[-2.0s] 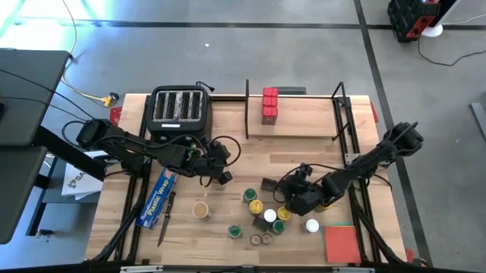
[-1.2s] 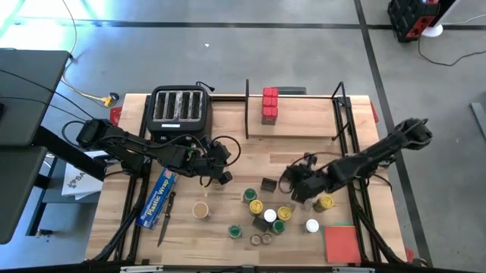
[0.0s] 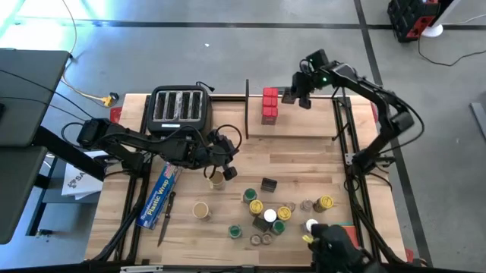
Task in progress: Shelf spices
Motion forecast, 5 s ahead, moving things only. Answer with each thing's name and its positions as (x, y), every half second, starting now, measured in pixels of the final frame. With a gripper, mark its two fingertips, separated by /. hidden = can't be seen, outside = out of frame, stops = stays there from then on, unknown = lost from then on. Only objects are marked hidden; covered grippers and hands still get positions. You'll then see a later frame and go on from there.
robot's right gripper: (289, 96)/(289, 91) (286, 99)/(285, 94) (285, 98)/(285, 93) (285, 99)/(284, 90) (284, 99)/(283, 90) (283, 100)/(281, 91) (283, 99)/(281, 90) (281, 98)/(279, 89) (282, 93)/(282, 83) (279, 155)/(277, 145) (270, 180)/(269, 170)

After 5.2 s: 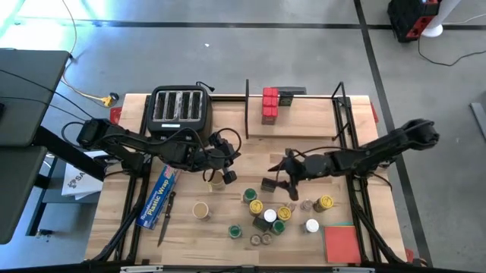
black spice tin: (269, 184) (269, 184) (269, 184) (279, 160) (292, 129) (288, 118) (288, 113) (288, 114) (288, 114) (287, 113) (286, 110)
robot's right gripper: (268, 183)/(267, 171) (265, 189)/(265, 174) (267, 187)/(268, 177) (269, 182)/(269, 176) (291, 130)/(292, 124) (287, 118)/(288, 113) (287, 115)/(288, 108) (286, 110)/(288, 102) (286, 122)/(288, 113) (289, 123)/(289, 123) (290, 118)/(290, 118)

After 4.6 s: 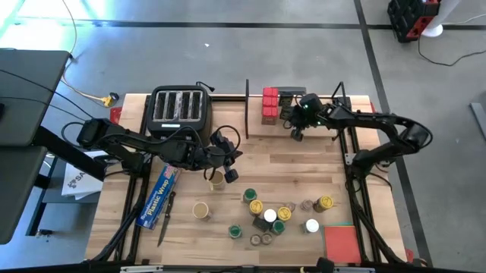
robot's left gripper: (242, 153)/(242, 153) (242, 152)/(242, 152) (242, 152)/(242, 152) (242, 152)/(242, 152) (242, 152)/(242, 152) (242, 152)/(242, 152) (242, 152)/(242, 152) (242, 152)/(242, 152) (242, 152)/(242, 152) (243, 157)/(243, 157) (248, 185)/(248, 185)
robot's right gripper: (289, 121)/(289, 120) (289, 121)/(289, 121) (283, 117)/(283, 117) (285, 113)/(285, 113) (287, 116)/(287, 116) (291, 111)/(291, 111) (289, 110)/(289, 110) (285, 109)/(285, 109) (284, 109)/(284, 109) (276, 134)/(276, 134) (277, 181)/(277, 181)

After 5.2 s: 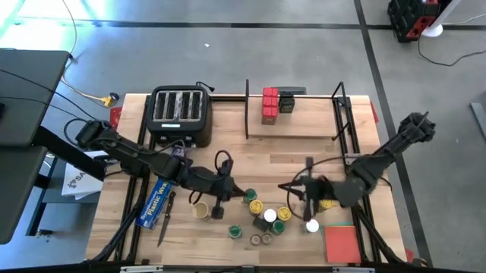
robot's left gripper: (248, 197)/(248, 197) (260, 218)/(258, 221) (261, 215)/(255, 224) (263, 217)/(258, 226) (261, 215)/(257, 224) (258, 216)/(254, 225) (260, 212)/(254, 227) (260, 211)/(254, 225) (259, 216)/(252, 230) (262, 216)/(256, 230) (263, 218)/(257, 232)
robot's right gripper: (279, 187)/(279, 187) (282, 203)/(282, 203) (285, 210)/(285, 210) (291, 219)/(291, 219) stops

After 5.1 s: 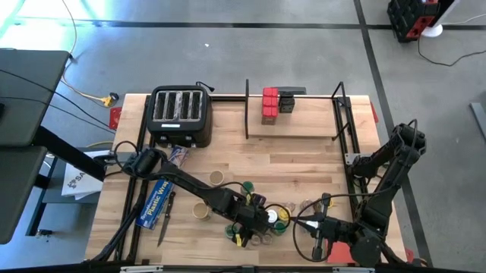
black spice tin: (262, 225) (263, 221) (268, 201) (273, 181) (278, 170) (280, 169) (281, 170) (281, 169) (281, 167) (282, 166) (287, 134)
white-lidded spice jar: (271, 218) (271, 214) (272, 209) (273, 203) stops
robot's left gripper: (262, 219)/(257, 231) (263, 217)/(261, 224) (280, 184)/(279, 192) (281, 160)/(281, 167) (281, 164)/(280, 173) (275, 148)/(276, 162) (249, 159)/(253, 175) (226, 184)/(235, 198) stops
robot's right gripper: (291, 218)/(291, 218) (297, 211)/(297, 211) (310, 212)/(310, 212) (309, 210)/(310, 210) (309, 209)/(309, 209) (297, 192)/(297, 192) (289, 171)/(290, 165) (282, 168)/(283, 156) (278, 172)/(279, 161) (280, 170)/(280, 164) (288, 139)/(288, 133)

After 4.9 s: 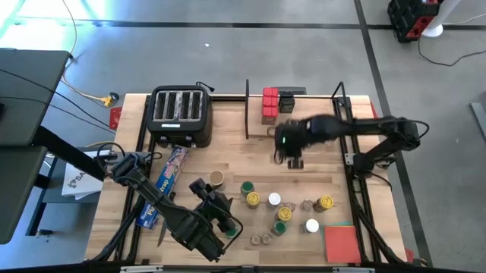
black spice tin: (287, 138) (289, 116) (287, 114) stops
robot's right gripper: (286, 149)/(285, 144) (290, 122)/(290, 116) (287, 119)/(287, 113) (287, 115)/(287, 109) (288, 114)/(288, 106) (288, 114)/(288, 106) (288, 114)/(288, 106) (291, 115)/(291, 104) (299, 123)/(300, 119) (292, 118)/(292, 118) (289, 116)/(289, 116)

